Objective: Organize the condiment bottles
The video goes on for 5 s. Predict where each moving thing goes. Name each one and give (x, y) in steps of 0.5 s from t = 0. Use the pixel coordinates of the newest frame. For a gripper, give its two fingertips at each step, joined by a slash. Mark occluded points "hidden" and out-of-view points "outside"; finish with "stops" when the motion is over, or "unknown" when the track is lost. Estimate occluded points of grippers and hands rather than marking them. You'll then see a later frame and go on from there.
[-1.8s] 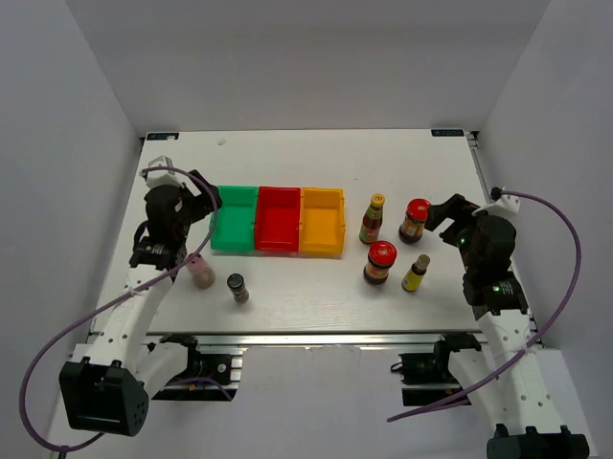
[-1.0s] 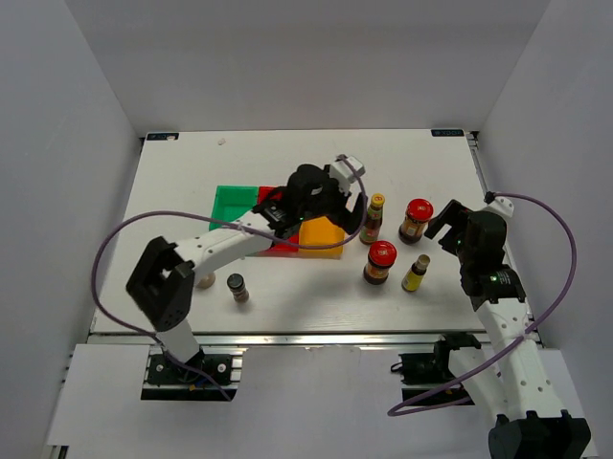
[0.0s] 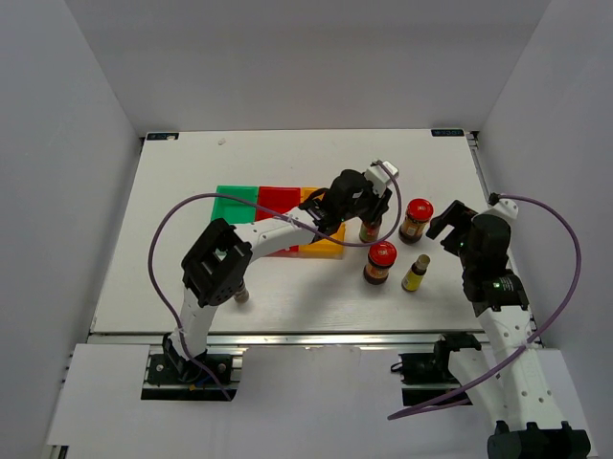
yellow-capped sauce bottle: (372, 217) (306, 174) (237, 149) (222, 179) (231, 191) (236, 193) stops
robot's left gripper: (378, 198)/(388, 207) (364, 157)/(376, 165) (225, 116)/(241, 116) (204, 157)/(218, 155) (218, 171)/(231, 169) (224, 172)/(237, 171) (217, 167)/(246, 164) (211, 161)/(242, 157) (190, 183)/(221, 171) (183, 194)/(214, 181) (177, 200)/(209, 187)
robot's right gripper: (434, 219)/(462, 234) (434, 219)/(463, 234) (434, 220)/(462, 234) (433, 220)/(462, 235) (434, 220)/(462, 235) (434, 221)/(463, 235) (432, 221)/(461, 235) (424, 222)/(453, 234) (407, 217)/(436, 224) (409, 212)/(437, 219) (411, 209)/(438, 214)

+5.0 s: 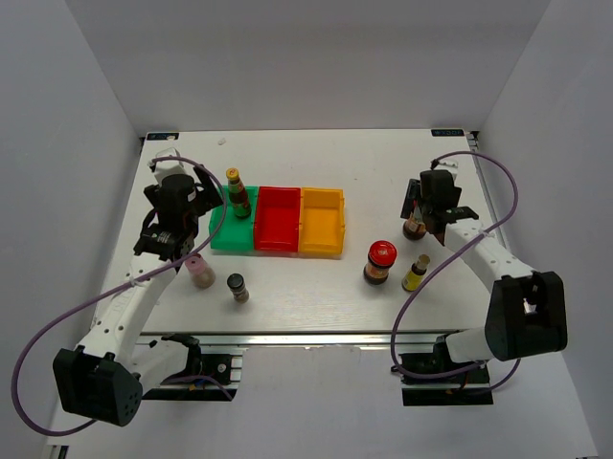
red-lidded jar: (418, 218) (416, 215) (363, 199) (298, 193) (277, 200) stops
red-lidded jar: (379, 262) (379, 262) (379, 262) (379, 262) (379, 262) (379, 262) (379, 262) (379, 262) (379, 262) (375, 261) (342, 249)
robot's left gripper: (178, 199)/(209, 187) (176, 199)/(207, 186) (180, 198)/(211, 185) (185, 198)/(215, 185) (184, 197)/(214, 184) (185, 197)/(215, 183) (186, 198)/(216, 184) (189, 198)/(218, 185) (192, 199)/(222, 187) stops
robot's right gripper: (411, 209)/(438, 215) (411, 209)/(436, 212) (367, 183)/(392, 178) (274, 200)/(294, 186) (266, 202)/(285, 189) (265, 201)/(289, 187) (276, 187)/(304, 173) (360, 241)/(393, 238) (368, 258)/(399, 256) (366, 257)/(392, 254) (334, 257)/(357, 246)

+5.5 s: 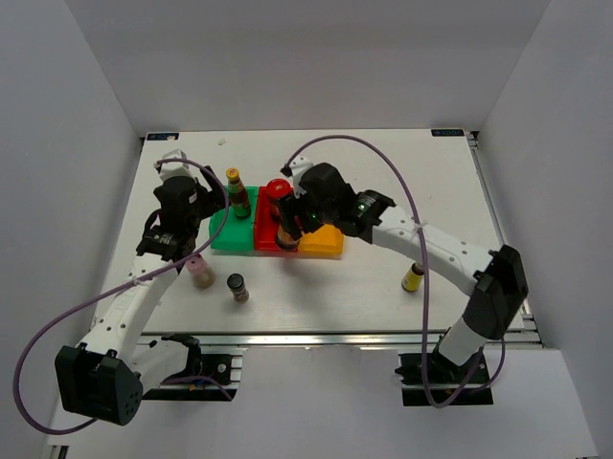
red-lidded jar: (290, 228) (279, 214) (280, 218) stops
small yellow-label bottle: (416, 273) (416, 273) (416, 273) (416, 273) (416, 273) (415, 273) (407, 269) (353, 249) (274, 221) (239, 210) (237, 212)
robot's left gripper: (193, 199)/(223, 187) (189, 198)/(219, 186) (189, 199)/(219, 187) (191, 200)/(221, 189) (191, 200)/(221, 189) (191, 200)/(221, 189) (191, 200)/(221, 189) (186, 202)/(216, 189) (163, 215)/(191, 195) (154, 217)/(181, 195) (155, 217)/(182, 195)
robot's right gripper: (284, 227)/(305, 213) (271, 215)/(291, 201) (272, 221)/(293, 207) (275, 202)/(302, 186) (388, 229)/(423, 233) (409, 257)/(436, 263) (413, 255)/(424, 257) (360, 237)/(370, 234) (260, 200)/(268, 194) (230, 193)/(237, 187) (230, 204)/(237, 198)

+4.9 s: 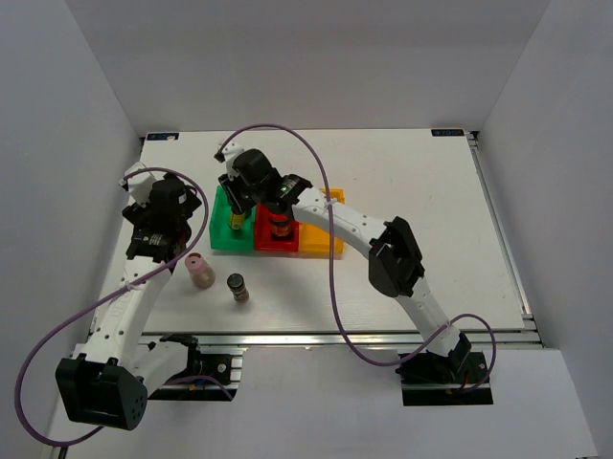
pink-capped shaker: (199, 271) (199, 271) (199, 271) (199, 271) (199, 271) (203, 265) (211, 253) (294, 183) (326, 201) (326, 208) (326, 208)
robot's left gripper: (155, 217)/(181, 195) (155, 216)/(182, 194) (156, 215)/(183, 194) (162, 220)/(187, 197) (152, 241)/(171, 211) (149, 243)/(167, 212) (150, 240)/(169, 210) (179, 223)/(201, 199) (200, 228)/(224, 209) (203, 258)/(229, 241) (214, 272)/(245, 262)
robot's right gripper: (229, 201)/(236, 196) (228, 207)/(237, 199) (216, 217)/(235, 199) (226, 258)/(243, 231) (206, 281)/(220, 254) (188, 273)/(198, 255) (199, 260)/(208, 243) (299, 172)/(317, 165) (319, 195)/(335, 191) (316, 202)/(332, 198) (311, 201)/(337, 194)

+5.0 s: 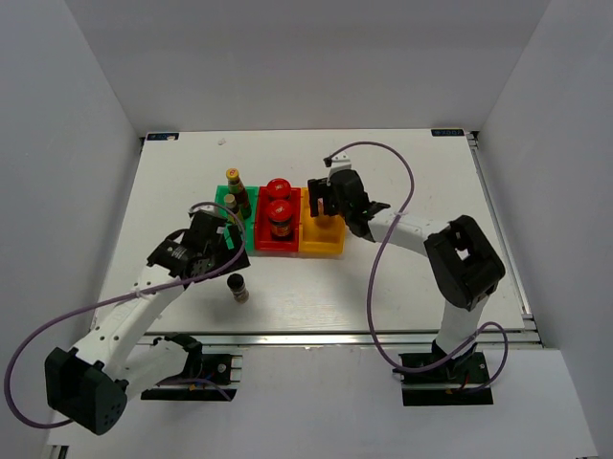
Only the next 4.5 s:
black-capped spice jar: (238, 288) (238, 288) (244, 282) (278, 252) (328, 213) (329, 216) (330, 221) stops
robot's left gripper: (214, 272)/(245, 262) (220, 282)/(247, 278) (228, 280)/(244, 279) (272, 241)/(289, 241) (321, 206)/(337, 208) (323, 209)/(338, 212) (324, 216)/(339, 220) (317, 214)/(344, 220) (283, 187)/(317, 191) (176, 188)/(207, 174)
robot's right gripper: (311, 201)/(337, 194) (326, 183)/(355, 178) (353, 192)/(385, 191) (378, 195)/(409, 199) (398, 204)/(429, 213) (403, 206)/(434, 216) (407, 209)/(437, 220) (407, 209)/(438, 220) (411, 213)/(440, 226) (420, 217)/(449, 232)

